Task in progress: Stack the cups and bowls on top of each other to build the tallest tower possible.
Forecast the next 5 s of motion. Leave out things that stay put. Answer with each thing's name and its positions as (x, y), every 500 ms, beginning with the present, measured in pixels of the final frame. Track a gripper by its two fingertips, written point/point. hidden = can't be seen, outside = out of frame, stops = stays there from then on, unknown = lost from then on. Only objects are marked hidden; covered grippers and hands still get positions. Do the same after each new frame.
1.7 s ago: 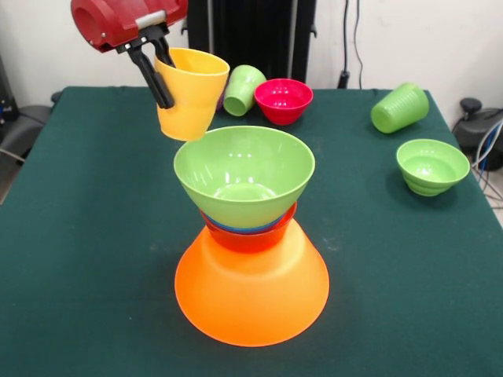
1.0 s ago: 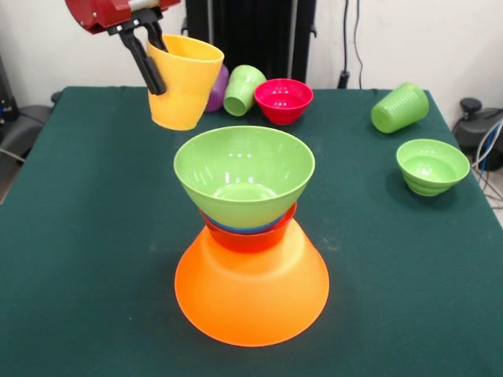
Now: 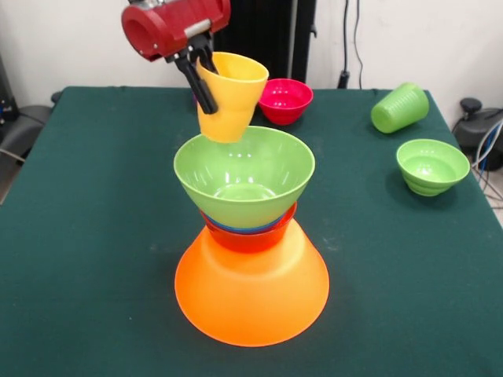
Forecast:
yellow cup: (229, 96) (228, 111) (224, 124) (223, 136) (225, 142) (228, 142) (230, 142) (231, 142) (239, 145) (273, 146) (292, 147)
large green bowl: (244, 175) (244, 175) (243, 174) (237, 170) (231, 167) (226, 166) (224, 165) (225, 165) (222, 161) (258, 158) (272, 155)
blue bowl: (244, 214) (244, 214) (243, 212) (240, 207) (235, 203) (232, 201) (230, 200) (231, 201) (228, 196) (253, 192) (267, 188)
red-orange bowl: (248, 219) (248, 219) (246, 218) (243, 216) (238, 213) (234, 211) (233, 210) (233, 210) (230, 206) (250, 200) (264, 198)
gripper: (224, 105)/(224, 105) (225, 123)/(225, 123) (210, 138)/(210, 138) (207, 147)/(207, 147) (217, 151)/(217, 151) (220, 150)/(220, 150) (221, 150)/(221, 150) (221, 150)/(221, 150) (233, 153)/(233, 153) (268, 155)/(268, 155) (285, 158)/(285, 158)

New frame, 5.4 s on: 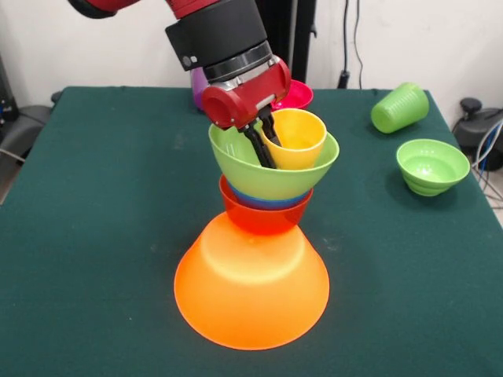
yellow cup: (292, 149) (288, 154) (277, 159) (264, 157) (263, 158) (264, 159) (263, 160) (253, 164) (233, 168) (235, 169) (266, 168)
large green bowl: (273, 157) (270, 163) (259, 164) (249, 162) (248, 162) (248, 163) (248, 164) (242, 167) (236, 172) stops
blue bowl: (268, 191) (265, 198) (258, 202) (249, 200) (248, 200) (248, 201) (247, 202) (242, 205) (237, 211) stops
red-orange bowl: (266, 200) (264, 207) (262, 208) (252, 207) (251, 207) (251, 208) (251, 209) (247, 211) (240, 216) (237, 219) (236, 219)
gripper: (281, 165)/(281, 165) (278, 169)/(278, 169) (265, 174)/(265, 174) (250, 172)/(250, 172) (249, 173)/(249, 173) (250, 175)/(250, 175) (248, 177)/(248, 177) (242, 179)/(242, 179) (213, 183)/(213, 183) (218, 183)/(218, 183) (261, 178)/(261, 178)

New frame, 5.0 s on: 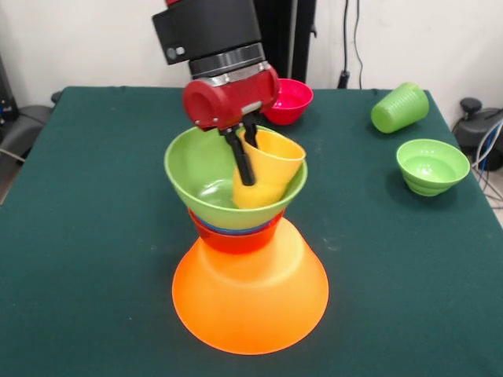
gripper: (259, 179)/(259, 179) (266, 172)/(266, 172) (257, 172)/(257, 172) (255, 172)/(255, 172) (255, 172)/(255, 172) (256, 173)/(256, 173) (268, 166)/(245, 179) (269, 166)/(247, 179) (258, 158)/(234, 171) (229, 133)/(202, 143) (195, 106)/(164, 119)

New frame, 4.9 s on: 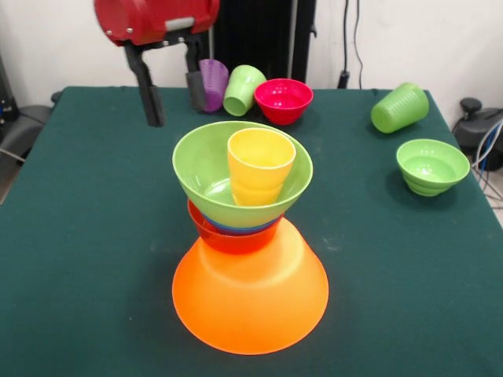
gripper: (200, 108)/(170, 120) (154, 109)/(120, 128) (108, 149)/(71, 168) (98, 164)/(63, 183) (85, 164)/(49, 183) (77, 163)/(40, 181) (77, 163)/(40, 182) (77, 163)/(40, 182) (76, 164)/(40, 182) (76, 163)/(40, 181) (73, 139)/(38, 156)

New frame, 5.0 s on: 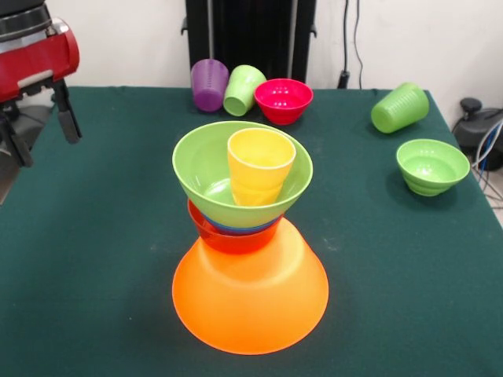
gripper: (74, 141)/(39, 158) (79, 108)/(46, 124) (122, 82)/(98, 99) (163, 57)/(145, 74) (198, 49)/(183, 65) (243, 66)/(232, 79) (283, 66)/(274, 79) (276, 66)/(265, 79) (263, 73)/(254, 87) (265, 79)/(256, 94) (274, 85)/(265, 100)

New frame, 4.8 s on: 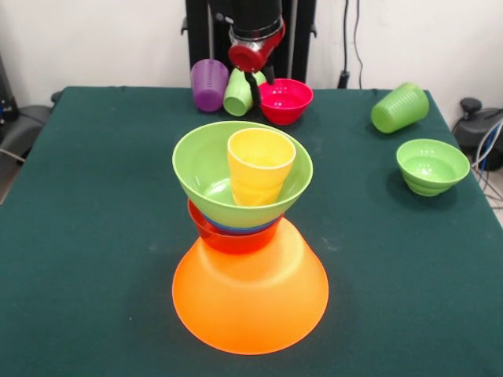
small pink bowl: (283, 101) (283, 101) (283, 101) (283, 101) (283, 101) (279, 101) (273, 99) (272, 98) (270, 90) (267, 91) (248, 91)
purple cup: (209, 85) (209, 85) (209, 85) (209, 85) (209, 85) (206, 85) (196, 85) (187, 86) (171, 88) (140, 94) (108, 104)
light green cup: (244, 90) (244, 90) (244, 90) (244, 90) (244, 90) (240, 90) (230, 89) (224, 88) stops
gripper: (272, 83)/(262, 98) (278, 86)/(268, 102) (277, 90)/(269, 107) (275, 100)/(266, 116) (272, 104)/(263, 120) (265, 104)/(256, 119) (261, 102)/(252, 118) (262, 104)/(254, 117) (262, 106)/(262, 106) (260, 106)/(260, 106) (237, 106)/(237, 106)

